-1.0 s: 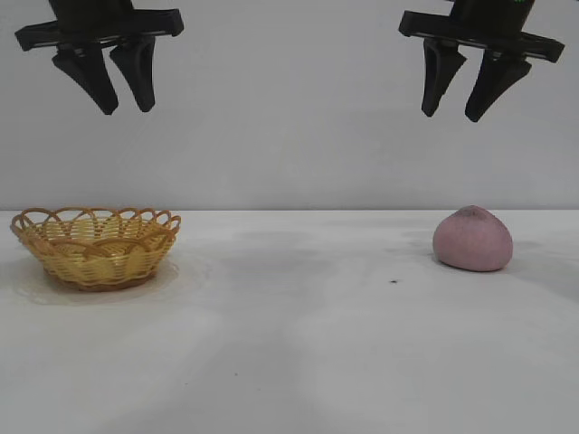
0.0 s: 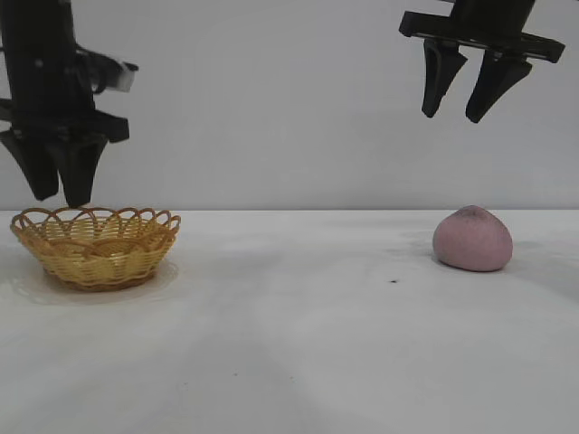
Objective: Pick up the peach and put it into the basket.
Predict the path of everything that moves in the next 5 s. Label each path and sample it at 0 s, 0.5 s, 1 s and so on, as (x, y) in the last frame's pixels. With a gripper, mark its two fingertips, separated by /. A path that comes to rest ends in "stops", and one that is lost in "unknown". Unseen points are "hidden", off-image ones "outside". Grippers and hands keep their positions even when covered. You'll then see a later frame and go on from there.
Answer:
yellow wicker basket: (96, 249) (150, 245) (254, 237) (276, 255) stops
pink peach: (472, 240) (472, 240) (472, 240) (472, 240) (472, 240) (472, 240) (472, 240) (472, 240) (472, 240) (457, 220) (416, 167)
robot's left gripper: (52, 201)/(75, 206) (85, 231)/(92, 232) (198, 237)/(198, 237) (177, 260)/(207, 240) (71, 212)/(116, 194) outside outside stops
robot's right gripper: (432, 120)/(462, 125) (432, 121)/(462, 126) (431, 121)/(462, 126) (429, 121)/(459, 126) (429, 122)/(459, 127) (424, 120)/(455, 126) (424, 129)/(455, 135) (425, 142)/(456, 148) (428, 147)/(460, 153) (466, 204)/(498, 207) (429, 171)/(429, 171)

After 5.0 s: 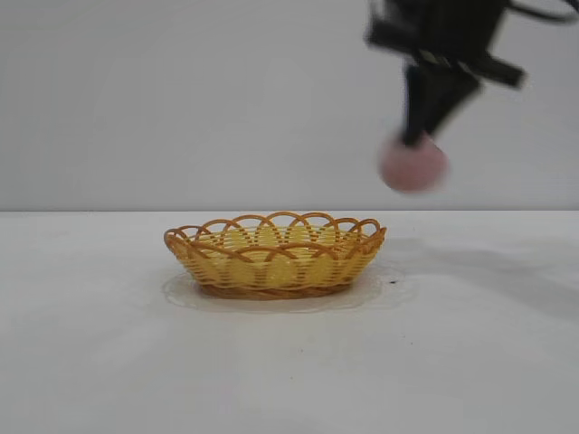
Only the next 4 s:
pink peach: (413, 163) (277, 224) (262, 238) stops
robot's right gripper: (410, 153)/(410, 153) (272, 213)/(272, 213) (254, 207)/(287, 212) (475, 166)/(512, 167) (561, 153)/outside outside outside stops

